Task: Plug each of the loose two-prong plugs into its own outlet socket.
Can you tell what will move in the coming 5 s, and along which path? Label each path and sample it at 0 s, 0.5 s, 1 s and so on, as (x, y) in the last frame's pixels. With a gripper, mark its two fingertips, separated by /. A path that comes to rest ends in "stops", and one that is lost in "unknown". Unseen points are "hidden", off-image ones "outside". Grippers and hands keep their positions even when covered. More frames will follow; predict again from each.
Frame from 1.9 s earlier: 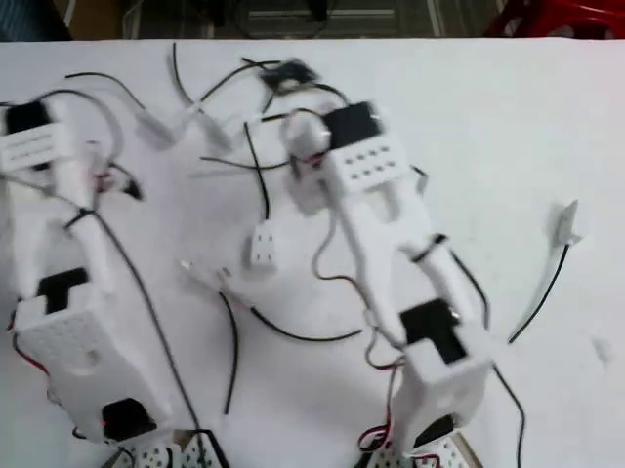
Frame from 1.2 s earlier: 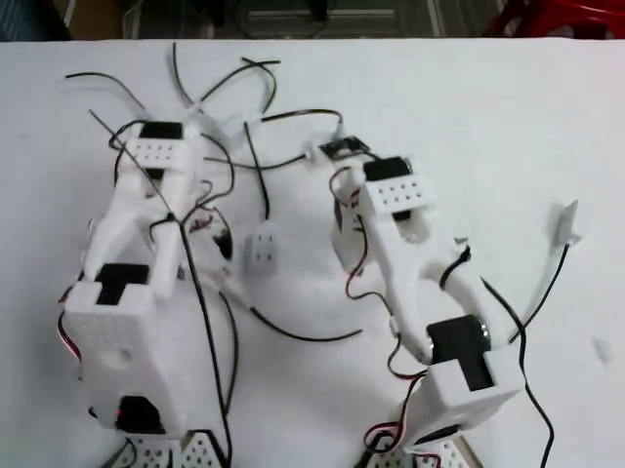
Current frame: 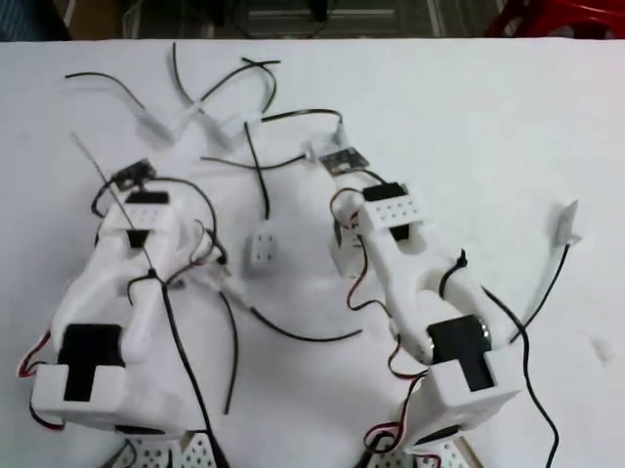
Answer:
white two-prong plug with black cord: (201, 275) (203, 274) hidden hidden hidden hidden hidden hidden hidden (155, 164) (228, 187)
left gripper: (224, 263)/(179, 286) (210, 268)/(192, 282) (174, 265)/(158, 278) (153, 264)/(137, 273) (153, 268)/(138, 268) (154, 268)/(139, 270) (168, 277)/(153, 275) (177, 270)/(161, 270) (175, 212)/(156, 214) (169, 159)/(148, 163) (244, 179)/(217, 182)
right gripper: (347, 276)/(359, 271) (347, 276)/(359, 271) (347, 276)/(359, 271) (347, 276)/(359, 271) (347, 276)/(359, 271) (347, 276)/(359, 271) (347, 276)/(359, 271) (347, 276)/(359, 271) (345, 276)/(357, 271) (345, 267)/(358, 262) (348, 222)/(361, 218)

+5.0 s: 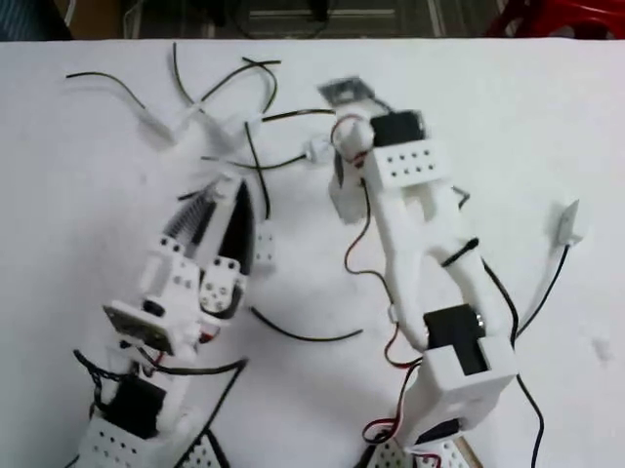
white two-prong plug with black cord: (228, 187) (241, 195) (255, 202) (262, 202) (265, 194) (265, 199) hidden (225, 190) hidden hidden hidden
left gripper: (244, 179)/(217, 182) (259, 188)/(230, 191) (268, 198)/(249, 198) (277, 203)/(251, 198) (279, 199)/(252, 196) (281, 204)/(254, 200) (282, 207)/(255, 202) (244, 193)/(220, 193) (228, 211)/(205, 208) (238, 238)/(220, 223) (252, 254)/(249, 233)
right gripper: (348, 222)/(361, 218) (300, 180)/(314, 170) (248, 212)/(263, 197) (280, 215)/(293, 202) (234, 227)/(248, 215) (266, 219)/(279, 207) (257, 195)/(269, 181) (301, 222)/(313, 210) (354, 240)/(367, 230) (397, 271)/(411, 263) (439, 311)/(454, 305)

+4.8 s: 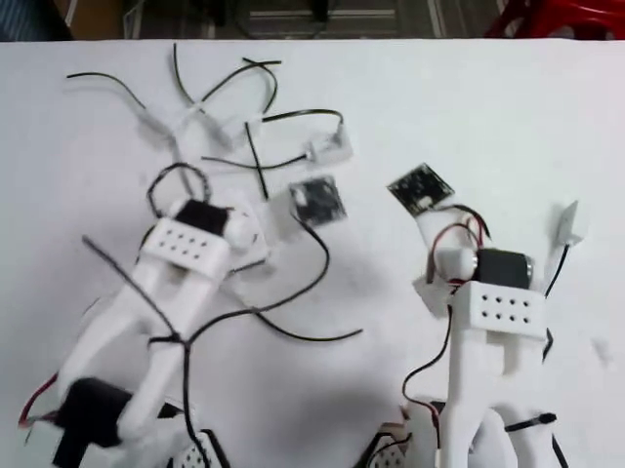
left gripper: (246, 252)/(240, 232) (260, 256)/(261, 234) (264, 248)/(267, 226) (261, 243)/(263, 220) (263, 246)/(265, 223) (268, 251)/(270, 227) (276, 254)/(267, 233) (288, 256)/(259, 238) (287, 249)/(249, 240) (276, 226)/(240, 222) (265, 197)/(233, 193)
right gripper: (428, 298)/(442, 292) (457, 331)/(472, 326) (461, 341)/(476, 336) (461, 342)/(476, 337) (461, 343)/(475, 338) (460, 344)/(475, 339) stops

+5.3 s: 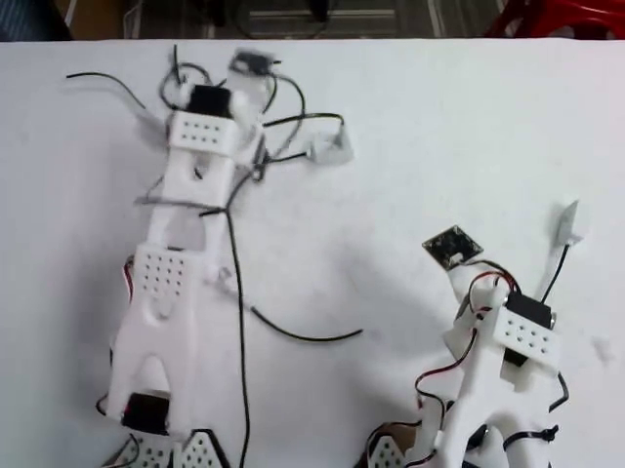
white outlet socket with black cord: (568, 224) (568, 224) (568, 224) (568, 224) (568, 224) (568, 224) hidden hidden hidden hidden (287, 224)
left gripper: (258, 179)/(228, 175) (228, 162)/(196, 158) (217, 170)/(182, 164) (210, 183)/(173, 176) (204, 197)/(164, 187) (217, 249)/(177, 244) (222, 259)/(183, 256) (222, 261)/(183, 258) (222, 260)/(183, 257) (156, 216)/(121, 233) (141, 214)/(106, 232)
right gripper: (456, 347)/(471, 342) (456, 347)/(471, 342) (469, 316)/(489, 313) (486, 278)/(512, 277) (502, 240)/(534, 241) (558, 239)/(594, 247) (593, 263)/(613, 273) (588, 264)/(608, 274) (577, 248)/(598, 256) (459, 202)/(481, 207) (272, 246)/(298, 229)

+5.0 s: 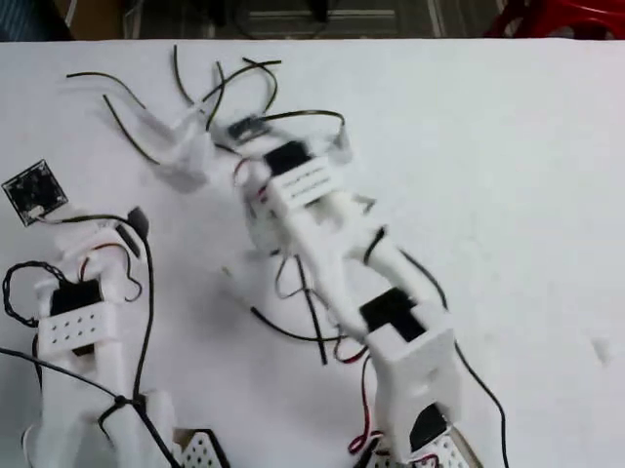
white outlet socket with black cord: (287, 224) (294, 259) (294, 259) hidden (254, 278) (282, 249) (316, 240) (323, 247) (329, 239) (331, 231) (333, 225)
white two-prong plug with black cord: (235, 290) (235, 290) (232, 293) (221, 308) stops
left gripper: (141, 214)/(106, 232) (141, 214)/(106, 232) (141, 214)/(106, 232) (136, 214)/(101, 233) (110, 219)/(78, 240) (115, 214)/(82, 236) (115, 214)/(82, 236) (115, 214)/(82, 236) (115, 214)/(82, 236) (140, 221)/(105, 239) (169, 233)/(133, 245)
right gripper: (272, 246)/(298, 229) (286, 260)/(315, 245) (292, 251)/(320, 239) (214, 297)/(237, 281) (206, 307)/(229, 292) (260, 261)/(282, 249) (308, 223)/(330, 217) (290, 228)/(311, 219) (308, 229)/(329, 222) (317, 212)/(339, 206) (335, 200)/(356, 196)

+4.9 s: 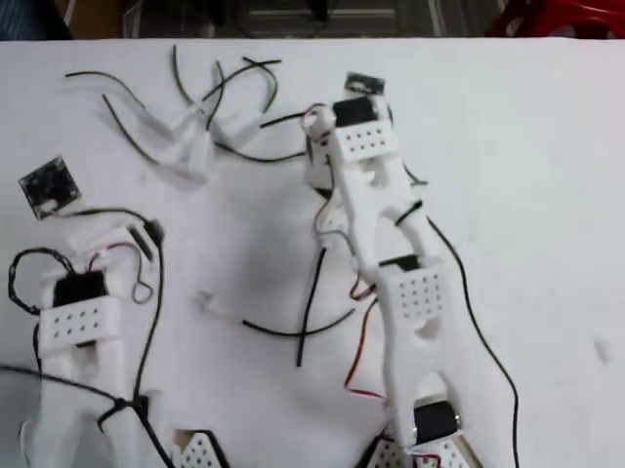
white two-prong plug with black cord: (221, 308) (221, 308) (221, 308) (221, 308) (221, 308) (221, 300) (221, 289) (220, 283) (220, 283) (220, 283) (226, 279)
left gripper: (159, 226)/(124, 241) (209, 262)/(170, 261) (203, 318)/(196, 279) (221, 339)/(228, 299) (209, 321)/(213, 282) (206, 318)/(208, 279) (205, 319)/(206, 280) (214, 290)/(196, 256) (219, 253)/(178, 245) (216, 303)/(193, 302) (234, 300)/(219, 303)
right gripper: (325, 198)/(347, 193) (375, 211)/(395, 206) (410, 256)/(429, 247) stops

